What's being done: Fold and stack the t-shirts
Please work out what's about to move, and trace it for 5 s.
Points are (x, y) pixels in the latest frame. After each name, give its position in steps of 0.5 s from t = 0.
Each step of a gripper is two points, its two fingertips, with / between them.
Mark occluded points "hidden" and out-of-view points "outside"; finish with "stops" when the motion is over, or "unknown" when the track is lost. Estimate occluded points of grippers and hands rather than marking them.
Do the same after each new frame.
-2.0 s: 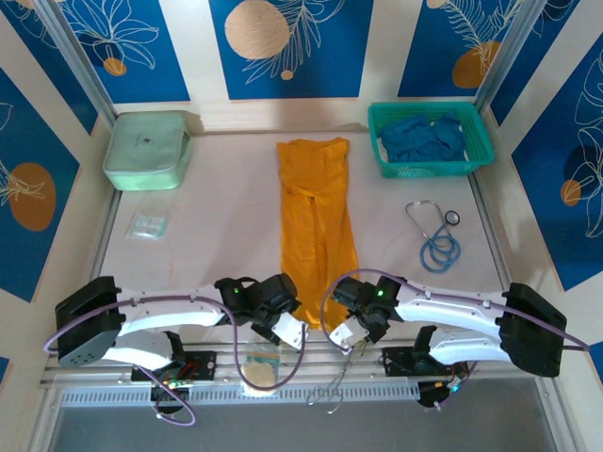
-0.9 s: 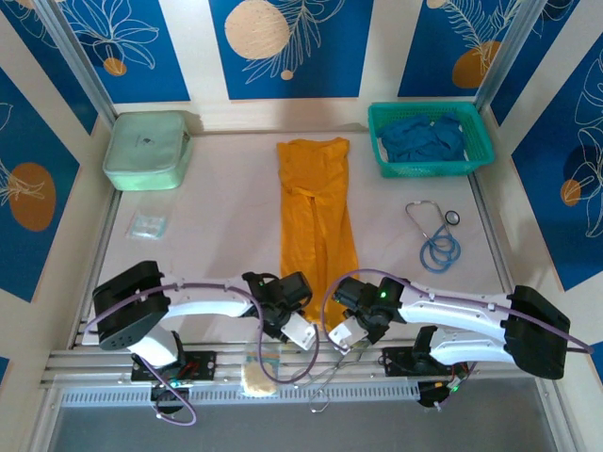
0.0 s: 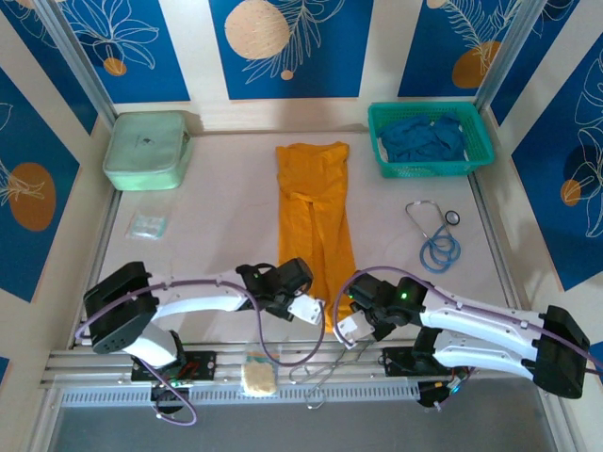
orange t-shirt: (315, 240) (313, 228) (311, 211) (311, 206) (311, 201) stops
robot's left gripper: (299, 299)/(299, 299) (297, 281)/(297, 282) (281, 241)/(281, 241) (286, 201)/(286, 202) (288, 191)/(288, 192) (283, 160)/(288, 182) (268, 160)/(275, 188) (273, 212)/(265, 240) (278, 225)/(268, 252) (278, 244)/(270, 262) (283, 240)/(274, 257)
robot's right gripper: (362, 320)/(362, 320) (351, 290)/(351, 290) (340, 241)/(340, 241) (339, 199)/(339, 199) (340, 187)/(340, 187) (344, 175)/(350, 168) (344, 211)/(349, 192) (349, 257)/(341, 236) (346, 264)/(338, 247) (343, 259)/(338, 247) (343, 259)/(337, 247)

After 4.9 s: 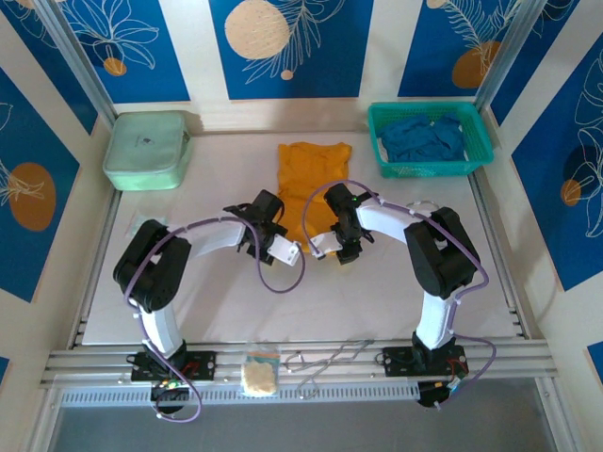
orange t-shirt: (311, 199) (312, 201) (313, 203) (308, 220) (300, 247) (300, 243) (300, 239) (300, 235) stops
robot's left gripper: (282, 241)/(274, 258) (281, 245)/(274, 257) (277, 246)/(277, 247) (270, 251)/(270, 251) (255, 280)/(255, 280) (257, 244)/(257, 245) (268, 215)/(268, 215) (272, 209)/(272, 209) (268, 178)/(269, 199) (218, 129)/(242, 148) (238, 219)/(258, 226)
robot's right gripper: (343, 259)/(337, 247) (339, 254)/(337, 248) (335, 251)/(335, 251) (337, 265)/(337, 265) (338, 284)/(338, 284) (336, 245)/(336, 245) (337, 216)/(337, 216) (337, 208)/(337, 208) (335, 206)/(346, 185) (343, 187)/(377, 177) (342, 239)/(357, 240)

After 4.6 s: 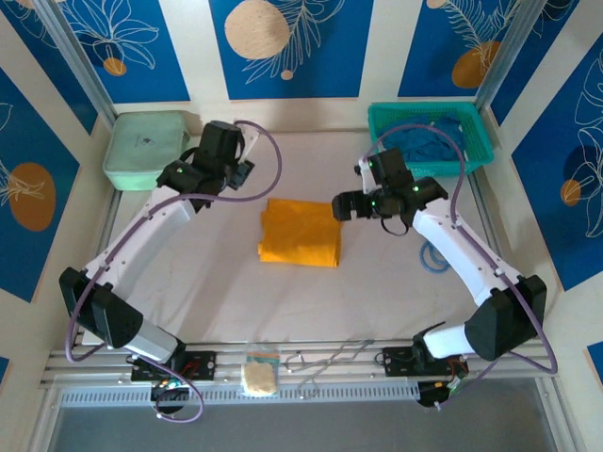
orange t-shirt: (301, 234) (301, 234) (301, 234) (300, 211) (299, 184) (300, 172) (302, 165) stops
robot's left gripper: (220, 149)/(241, 163) (244, 221)/(263, 227) (257, 229)/(272, 233) (273, 224)/(274, 225) (271, 190)/(272, 190) (269, 170)/(270, 171) (253, 159)/(278, 171) (237, 124)/(269, 136) (197, 173)/(234, 182) (172, 221)/(207, 223) (179, 219)/(212, 222)
robot's right gripper: (341, 208)/(374, 203) (340, 240)/(354, 242) (331, 245)/(345, 247) (330, 242)/(333, 242) (331, 198)/(331, 198) (328, 174)/(328, 174) (315, 169)/(342, 175) (341, 151)/(372, 154) (387, 202)/(422, 202) (396, 229)/(430, 228) (386, 218)/(416, 217)

